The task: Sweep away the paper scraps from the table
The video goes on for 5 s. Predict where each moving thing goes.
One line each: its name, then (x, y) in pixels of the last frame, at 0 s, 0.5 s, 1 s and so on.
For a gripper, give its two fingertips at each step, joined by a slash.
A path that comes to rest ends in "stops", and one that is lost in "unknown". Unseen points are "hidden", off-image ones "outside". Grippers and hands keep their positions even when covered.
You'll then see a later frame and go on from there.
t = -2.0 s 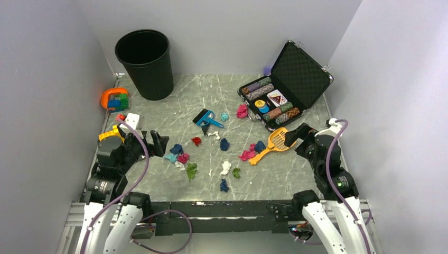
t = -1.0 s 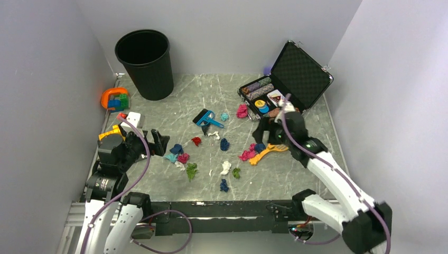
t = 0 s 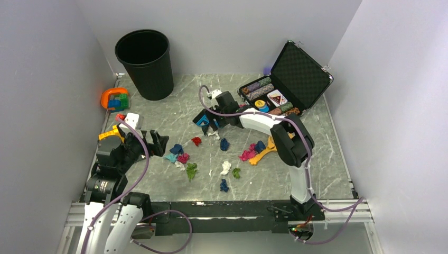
blue hand brush: (207, 120) (209, 118) (210, 113) (209, 129) (210, 132) (211, 129) (209, 128) (206, 124) (205, 122) (206, 123) (212, 123)
robot's left gripper: (147, 131)/(168, 136) (148, 131)/(168, 136) (178, 127)/(191, 125) (200, 117)/(209, 112) (203, 128)/(212, 122) (210, 129)/(212, 127) (210, 125)/(210, 125) (202, 117)/(202, 117) stops
robot's right gripper: (211, 126)/(223, 118) (217, 127)/(219, 125) (221, 127)/(224, 125) (220, 144)/(223, 141) (224, 141)/(227, 138) (223, 143)/(225, 139) (222, 139)/(237, 126) (229, 127)/(233, 124) (219, 134)/(218, 127) (216, 128)/(217, 125) (214, 124)/(214, 124)

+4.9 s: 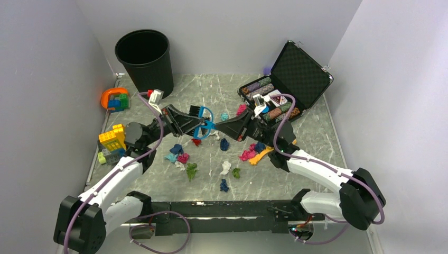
blue hand brush: (207, 123) (250, 121) (282, 132) (302, 136) (309, 135) stops
robot's left gripper: (204, 120)/(204, 120) (189, 112)/(199, 114) (227, 131)/(242, 143) (255, 154)/(262, 165) (259, 151)/(265, 159) (260, 154)/(267, 163) (256, 150)/(265, 160) (256, 153)/(263, 162) (260, 149)/(267, 160) (264, 146)/(271, 156) (265, 152)/(267, 155)
robot's right gripper: (214, 125)/(215, 124) (243, 119)/(244, 119) (288, 133)/(289, 134) (306, 137)/(307, 138) (312, 139)/(313, 140) (310, 138)/(312, 139) (310, 138)/(311, 138) (309, 138)/(310, 138) (311, 138)/(312, 139) stops

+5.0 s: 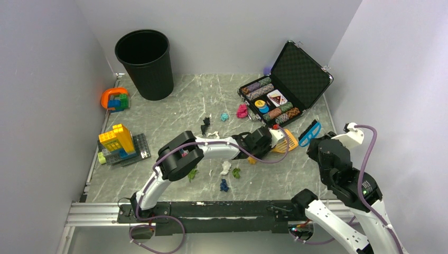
blue hand brush: (311, 135) (302, 135) (286, 135) (228, 141) (183, 152) (191, 151) (213, 149) (190, 172) (216, 155) (218, 173) (236, 162)
orange slotted scoop: (276, 145) (257, 131) (231, 118) (174, 111) (137, 112) (138, 116) (144, 117) (146, 118) (150, 120) (158, 123) (161, 123)
pink paper scrap: hidden hidden (183, 159) (183, 159) (183, 159) (199, 156) (228, 153) (232, 155) (232, 155) hidden hidden
small white paper scrap: hidden hidden (180, 166) (180, 166) (180, 166) (193, 162) (217, 154) (217, 154) hidden hidden hidden
large green paper scrap: (191, 171) (191, 171) (191, 171) (191, 171) (191, 171) (192, 170) (194, 168) (198, 167) (222, 152) hidden hidden
small green paper scrap: (237, 173) (237, 173) (237, 173) (237, 173) (237, 173) (237, 173) (237, 173) (237, 173) (237, 173) (238, 172) (251, 162)
dark blue paper scrap: (224, 185) (224, 185) (224, 185) (224, 185) (224, 185) (224, 185) (224, 185) (224, 185) (224, 185) (226, 183) (244, 162)
robot's left gripper: (265, 153)/(267, 155) (263, 147)/(265, 150) (222, 130)/(225, 132) (156, 121)/(160, 122) (134, 133)/(139, 133) (139, 134)/(143, 133) (144, 134)/(148, 134) (145, 135)/(150, 135) (149, 136)/(153, 136) (155, 138)/(159, 138) (157, 138)/(161, 138)
robot's right gripper: (314, 139)/(315, 140) (313, 139)/(315, 139) (290, 139)/(291, 139) (239, 138)/(240, 138) (176, 149)/(177, 149) (188, 151)/(189, 151) (221, 137)/(223, 137) (192, 169)/(193, 168) (222, 144)/(224, 144) (218, 171)/(219, 170) (233, 165)/(234, 164)

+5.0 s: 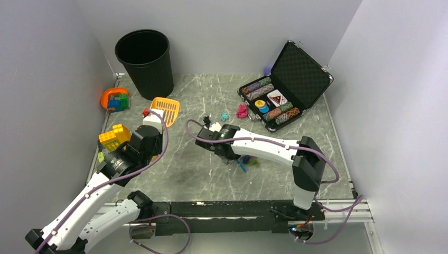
blue hand brush: (238, 161) (243, 138) (240, 131) (224, 132) (233, 132) (270, 137) (270, 141) (251, 139) (249, 137) (241, 143) (250, 125)
orange slotted scoop: (161, 123) (170, 134) (186, 146) (196, 150) (202, 157) (213, 171) (219, 177) (222, 175) (224, 173) stops
small green paper scrap: (253, 161) hidden hidden hidden hidden (277, 138) (277, 138) hidden hidden hidden hidden
dark blue paper scrap: (246, 160) (245, 158) (244, 157) (244, 157) (244, 157) (244, 157) (245, 158) (243, 160) (238, 164) (231, 169) (229, 167)
dark blue paper scrap: hidden (255, 140) (255, 140) (255, 140) (255, 140) (255, 140) (255, 140) (241, 146) (241, 149) (240, 154) hidden
robot's left gripper: (157, 138)/(161, 138) (162, 142)/(166, 143) (182, 155)/(186, 155) (190, 160)/(193, 160) (192, 163)/(195, 164) (201, 180)/(204, 182) (208, 182)/(210, 185) (210, 181)/(213, 183) (212, 179)/(215, 181) stops
robot's right gripper: (236, 158)/(237, 157) (243, 135)/(244, 135) (246, 135)/(247, 135) (218, 128)/(219, 128) (245, 121)/(246, 121) (292, 129)/(293, 129) (271, 137)/(272, 136) (251, 134)/(252, 133) (255, 137)/(256, 137) (240, 143)/(241, 143) (252, 122)/(253, 122)

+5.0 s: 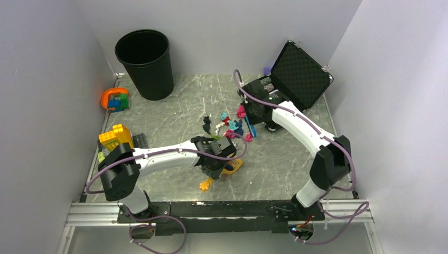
blue hand brush: (250, 125) (246, 130) (234, 135) (241, 134) (252, 128) (262, 122) (262, 122) (260, 124) (258, 123) (241, 135) (226, 149)
orange slotted scoop: (224, 171) (218, 168) (220, 164) (220, 162) (212, 140) (202, 113) (166, 61) (148, 36) (152, 44) (163, 46) (171, 52)
thin white paper scrap: (221, 127) (221, 127) (212, 124) stops
red paper scrap: (227, 121) (227, 121) hidden (217, 120) stops
dark blue paper scrap: (239, 129) (239, 131) hidden (225, 130) stops
dark blue paper scrap: (239, 124) hidden hidden (213, 134) stops
light blue paper scrap: (233, 126) (233, 126) (220, 125) stops
pink paper scrap: (230, 134) (230, 134) (218, 132) (221, 132) stops
large green paper scrap: (216, 138) hidden hidden hidden hidden (205, 145) stops
white paper scrap: (234, 144) (233, 145) hidden hidden hidden (204, 103) (165, 49) (144, 26) hidden hidden hidden
dark blue paper scrap: (229, 167) (223, 164) (223, 161) hidden hidden (206, 108) (170, 55) (139, 35) hidden hidden hidden
large pink paper scrap: hidden hidden hidden hidden hidden (202, 106) (163, 54) (143, 32) hidden hidden hidden
small pink paper scrap: (249, 138) (244, 139) hidden (218, 180) stops
robot's left gripper: (213, 177)/(216, 179) (208, 175)/(211, 176) (209, 170)/(212, 172) (210, 168)/(213, 170) (209, 165)/(212, 167) (194, 125)/(197, 126) (166, 75)/(169, 74) (154, 51)/(155, 49) (157, 55)/(156, 52) (160, 54)/(159, 51) (172, 69)/(174, 67)
robot's right gripper: (252, 123)/(253, 122) (244, 129)/(245, 128) (230, 139)/(231, 138) (242, 131)/(243, 131) (261, 126)/(262, 125) (265, 123)/(266, 123) (263, 122)/(265, 122) (261, 123)/(262, 123) (259, 122)/(261, 122) (257, 123)/(258, 123) (225, 153)/(226, 152)

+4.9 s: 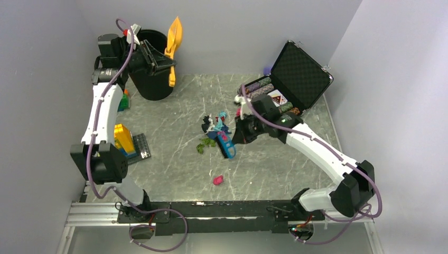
blue hand brush: (227, 144) (221, 174) (224, 155) (205, 142) (217, 137) (234, 124) (234, 125) (231, 135) (231, 133) (239, 120) (244, 117)
orange slotted scoop: (173, 48) (161, 75) (157, 97) (153, 108) (166, 118) (194, 139) (211, 151) (214, 151) (212, 158) (210, 165) (215, 166)
dark blue paper scrap: (213, 135) hidden (213, 135) (213, 135) hidden hidden hidden hidden hidden (229, 131) (229, 131)
pink paper scrap: (222, 135) hidden hidden (222, 135) (232, 134) (238, 133) (238, 133) hidden (238, 131) stops
large green paper scrap: (205, 145) (205, 145) (205, 145) (207, 144) (217, 141) hidden hidden hidden hidden (228, 142) (227, 143)
small pink paper scrap: (218, 180) (218, 179) (228, 159) (232, 151) stops
robot's left gripper: (175, 64)/(176, 62) (161, 93)/(164, 92) (159, 115)/(162, 114) (153, 124)/(157, 123) (158, 133)/(162, 132) (190, 150)/(193, 151) (202, 159)/(205, 161) (205, 157)/(208, 159) (204, 156)/(207, 158) (201, 165)/(204, 167) (207, 168)/(209, 170)
robot's right gripper: (232, 142)/(233, 141) (221, 180)/(222, 179) (231, 144)/(232, 143) (201, 134)/(202, 134) (223, 134)/(224, 134) (240, 121)/(241, 121) (239, 121)/(240, 121) (237, 133)/(238, 133) (234, 141)/(235, 141) (248, 112)/(250, 112) (242, 115)/(243, 114)

